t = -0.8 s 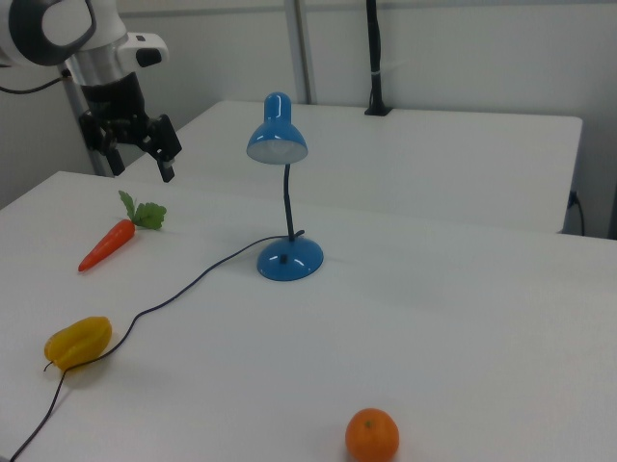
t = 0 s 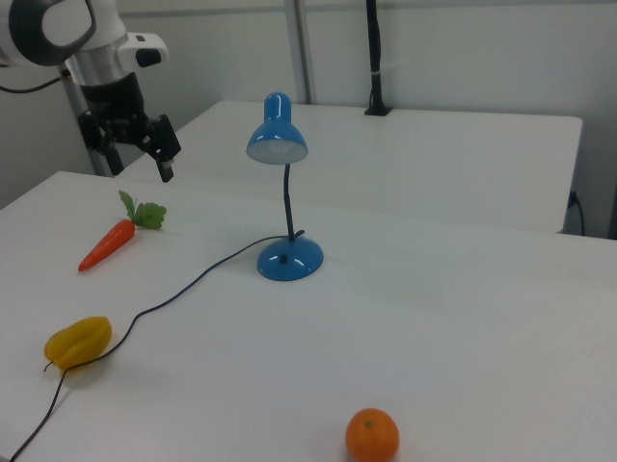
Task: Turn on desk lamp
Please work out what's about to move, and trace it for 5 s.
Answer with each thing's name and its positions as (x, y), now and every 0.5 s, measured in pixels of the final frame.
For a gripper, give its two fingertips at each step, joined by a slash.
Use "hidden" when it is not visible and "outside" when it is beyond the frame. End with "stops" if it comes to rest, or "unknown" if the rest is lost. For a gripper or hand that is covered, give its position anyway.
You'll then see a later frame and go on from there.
black robot gripper: (119, 173)/(167, 180) (129, 178)/(157, 182) (139, 183)/(147, 184) (150, 189)/(156, 190) (161, 195)/(166, 196) (177, 203)/(182, 204) (223, 217)/(228, 218) (248, 223)/(253, 224) (271, 230)/(274, 231) (274, 239)/(278, 240) (278, 248)/(282, 249)

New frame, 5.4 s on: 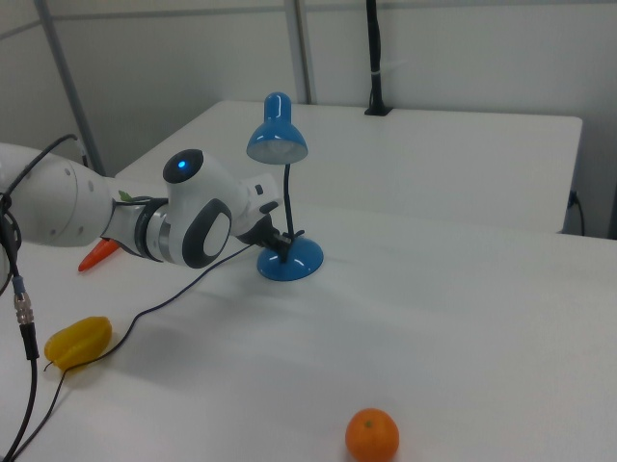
black robot gripper: (281, 256)/(285, 257) (281, 258)/(285, 259) (281, 258)/(285, 259) (277, 255)/(282, 256) (274, 252)/(278, 253) (264, 246)/(270, 247) (215, 222)/(234, 228) (166, 198)/(197, 209) (125, 177)/(166, 191) (123, 169)/(169, 181) (121, 163)/(172, 171)

